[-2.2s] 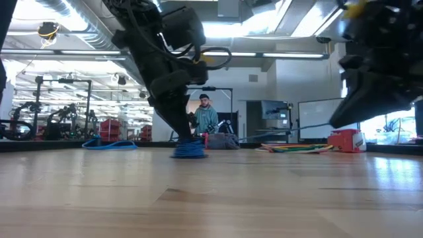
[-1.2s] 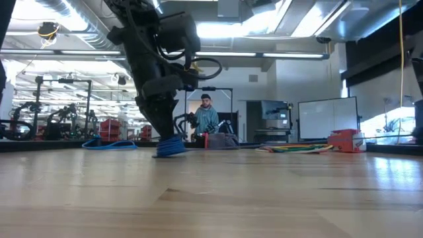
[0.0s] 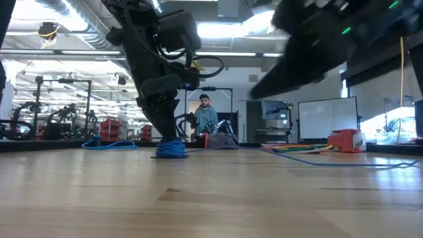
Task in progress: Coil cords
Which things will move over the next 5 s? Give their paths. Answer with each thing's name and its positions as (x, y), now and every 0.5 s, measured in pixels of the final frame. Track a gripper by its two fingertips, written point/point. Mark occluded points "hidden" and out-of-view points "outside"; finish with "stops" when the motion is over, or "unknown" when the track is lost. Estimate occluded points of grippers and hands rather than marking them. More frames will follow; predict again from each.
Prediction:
black spool wound with blue cord: (170, 149) (174, 149) (175, 149) (176, 149) (176, 149) (176, 149) (183, 147) (191, 143) (192, 139) (186, 138) (182, 138)
robot's left gripper: (172, 150)/(172, 150) (176, 149)/(176, 149) (178, 148)/(178, 148) (178, 148)/(178, 148) (178, 148)/(178, 148) (178, 148)/(178, 148) (178, 148)/(178, 148) (184, 145)/(184, 145) (176, 136)/(176, 136) (166, 133)/(167, 134) (183, 116)/(183, 116)
robot's right gripper: (252, 93)/(252, 96) (209, 147)/(214, 147) (202, 140)/(207, 143) (204, 157)/(207, 157) (212, 164)/(213, 162) (211, 166)/(214, 163) (224, 163)/(224, 163) (279, 163)/(279, 163) (313, 159)/(313, 159) (342, 161)/(342, 161) (335, 155)/(335, 155)

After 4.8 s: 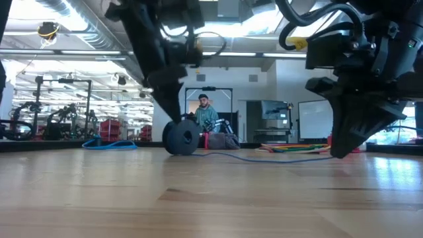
black spool wound with blue cord: (181, 138) (184, 138) (184, 138) (184, 138) (184, 138) (186, 129) (182, 126) (191, 139) (198, 145) (202, 146) (204, 146)
thin blue cord: (281, 162) (281, 161) (281, 161) (281, 161) (281, 162) (276, 162) (271, 161) (274, 160) (277, 160) stops
robot's left gripper: (178, 122)/(178, 122) (168, 121)/(168, 122) (174, 109)/(174, 109) (184, 113)/(184, 113) (185, 119)/(185, 121) (183, 124)/(183, 124) (183, 109)/(183, 109) (182, 128)/(182, 127) (170, 124)/(172, 121) (208, 120)/(211, 119) (206, 118)/(206, 119)
robot's right gripper: (336, 155)/(335, 155) (334, 154)/(334, 154) (333, 154)/(333, 154) (332, 154)/(331, 154) (336, 163)/(335, 163) (336, 163)/(336, 163) (344, 166)/(343, 166) (344, 166)/(344, 166) (345, 167)/(345, 167) (339, 165)/(339, 165) (330, 161)/(330, 161)

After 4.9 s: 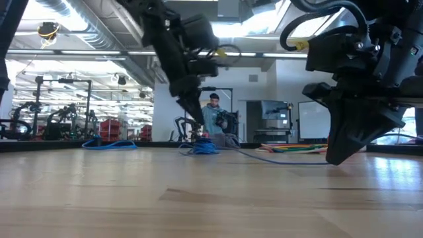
black spool wound with blue cord: (204, 146) (204, 146) (204, 146) (198, 146) (192, 146) (186, 146) (178, 146) stops
thin blue cord: (278, 163) (278, 163) (278, 163) (281, 161) (284, 159) (288, 157) (286, 150) stops
robot's left gripper: (201, 121)/(201, 122) (203, 133)/(203, 135) (201, 135)/(201, 136) (207, 126)/(207, 126) (203, 137)/(203, 138) (189, 140)/(189, 140) (180, 142)/(180, 142) stops
robot's right gripper: (332, 162)/(331, 161) (333, 162)/(333, 162) (335, 163)/(335, 163) (336, 163)/(335, 163) (336, 163)/(335, 163) (405, 171)/(405, 171) outside (398, 68)/(389, 69) (250, 100)/(252, 101) (206, 131)/(211, 130) (199, 148)/(204, 145)

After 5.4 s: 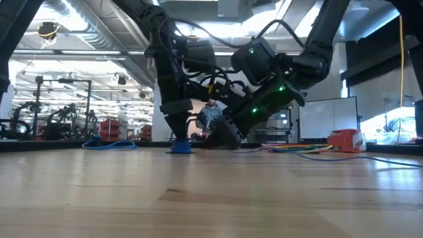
thin blue cord: (286, 152) (287, 151) (286, 146) (284, 141) (284, 150) (284, 159) (284, 159) (284, 159) (285, 158) (288, 155) (295, 144)
robot's right gripper: (202, 145)/(203, 145) (235, 151)/(235, 151) (324, 147)/(324, 147) (419, 121)/(419, 121) outside (295, 99)/(296, 103) (220, 130)/(226, 133) (198, 143)/(204, 144) (203, 147)/(203, 147) (238, 155)/(238, 155) (318, 142)/(318, 141)

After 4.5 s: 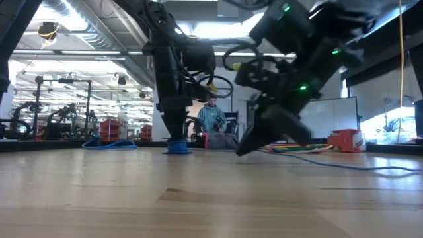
black spool wound with blue cord: (177, 146) (181, 143) (185, 142) (179, 145) (174, 146) (172, 146) stops
thin blue cord: (288, 155) (295, 144) (295, 135) (296, 147) (297, 158) (297, 158) (297, 158) (297, 158) (297, 158) (297, 156) (297, 154)
robot's left gripper: (176, 144)/(176, 144) (178, 143)/(178, 143) (178, 143)/(178, 143) (175, 144)/(175, 144) (178, 131)/(178, 131) (174, 130)/(174, 130) (171, 138)/(171, 138) stops
robot's right gripper: (238, 155)/(238, 155) (318, 142)/(318, 141) (398, 136)/(398, 136) (380, 118)/(376, 119) (314, 94)/(310, 95) (267, 109)/(267, 109) (243, 114)/(246, 115) (203, 132)/(209, 131) (188, 153)/(194, 152) (193, 154)/(193, 154) (209, 160)/(209, 160)

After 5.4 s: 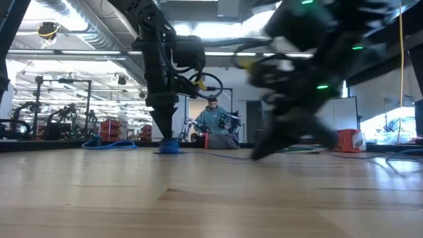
thin blue cord: (294, 155) (291, 157) (285, 154) (281, 154) (281, 155) (283, 153) (286, 153) (291, 155) (291, 155) (292, 154) (294, 156)
robot's right gripper: (256, 164)/(256, 164) (365, 154)/(364, 153) (366, 123)/(363, 123) (269, 95)/(270, 97) (219, 148)/(223, 146) (221, 157)/(221, 156) (289, 159)/(289, 159) (402, 153)/(402, 153) outside (358, 82)/(352, 82) (279, 90)/(281, 92)

